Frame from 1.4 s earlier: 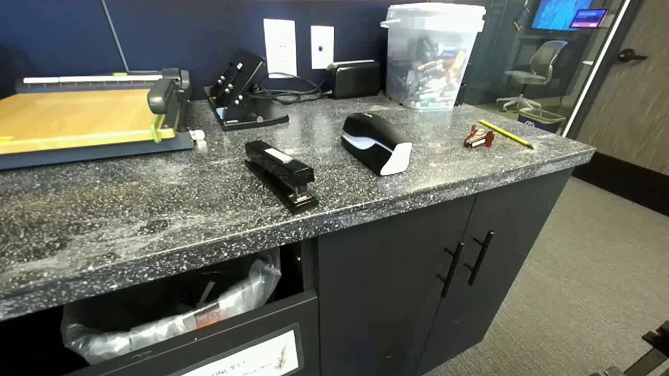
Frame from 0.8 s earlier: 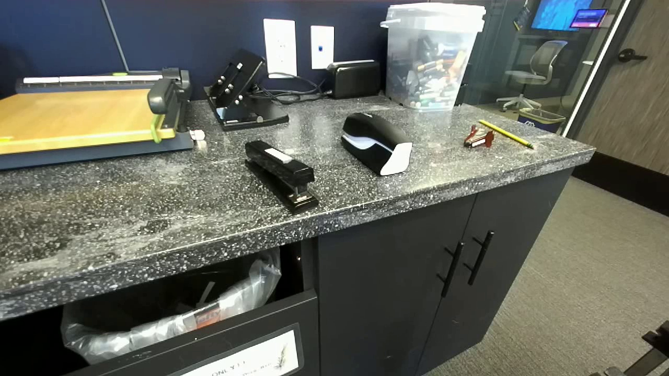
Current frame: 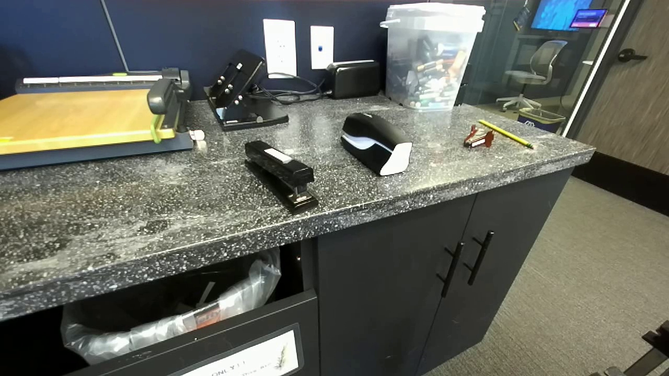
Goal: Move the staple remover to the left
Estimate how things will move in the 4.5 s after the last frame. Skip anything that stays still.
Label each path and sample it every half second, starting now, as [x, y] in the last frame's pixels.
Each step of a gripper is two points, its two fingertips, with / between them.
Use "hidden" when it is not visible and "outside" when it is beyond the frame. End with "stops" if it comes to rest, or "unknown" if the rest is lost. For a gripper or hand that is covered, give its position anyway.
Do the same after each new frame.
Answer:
red staple remover: [479, 137] [479, 137] [479, 137] [479, 137] [479, 137] [476, 139] [472, 142] [468, 145] [440, 148] [435, 148]
gripper: outside outside [668, 45]/[582, 31] [540, 93]/[482, 81] [496, 133]/[450, 123] [487, 141]/[452, 133] [477, 139]/[464, 136] [475, 144]/[460, 144] [440, 148]/[426, 149] [439, 145]/[424, 146]

